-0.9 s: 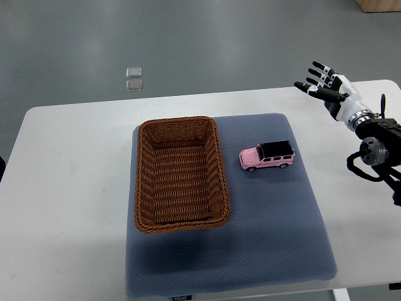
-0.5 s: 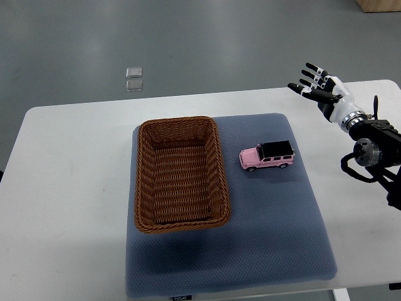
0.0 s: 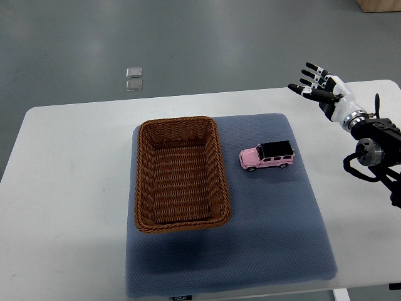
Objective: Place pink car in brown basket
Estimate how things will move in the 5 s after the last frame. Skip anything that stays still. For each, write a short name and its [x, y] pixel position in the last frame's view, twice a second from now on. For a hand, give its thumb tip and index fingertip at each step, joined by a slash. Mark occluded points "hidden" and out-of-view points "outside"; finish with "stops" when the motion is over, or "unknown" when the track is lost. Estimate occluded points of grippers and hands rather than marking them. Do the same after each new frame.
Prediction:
pink toy car: [267, 156] [267, 156] [267, 156] [267, 156] [267, 156] [267, 156] [265, 149] [252, 120] [204, 121] [181, 142] [180, 158]
white and black robot hand: [289, 86]/[307, 64] [281, 88]/[296, 63] [269, 98]/[272, 62] [273, 130]/[258, 95] [281, 166]/[246, 137] [279, 170]/[248, 144] [278, 159]/[254, 138] [266, 132]/[243, 108] [222, 132]/[195, 109] [200, 149]/[172, 128] [199, 156]/[170, 136]

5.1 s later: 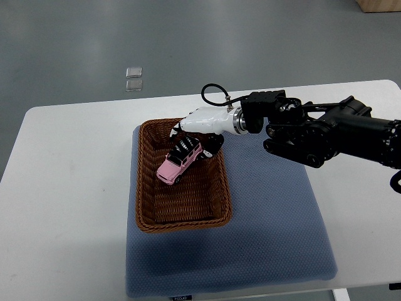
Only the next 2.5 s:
white and black robot hand: [200, 156]/[170, 136] [199, 126]/[171, 92] [244, 82]/[247, 42] [281, 75]/[297, 51] [288, 78]/[307, 60] [288, 83]/[308, 65]

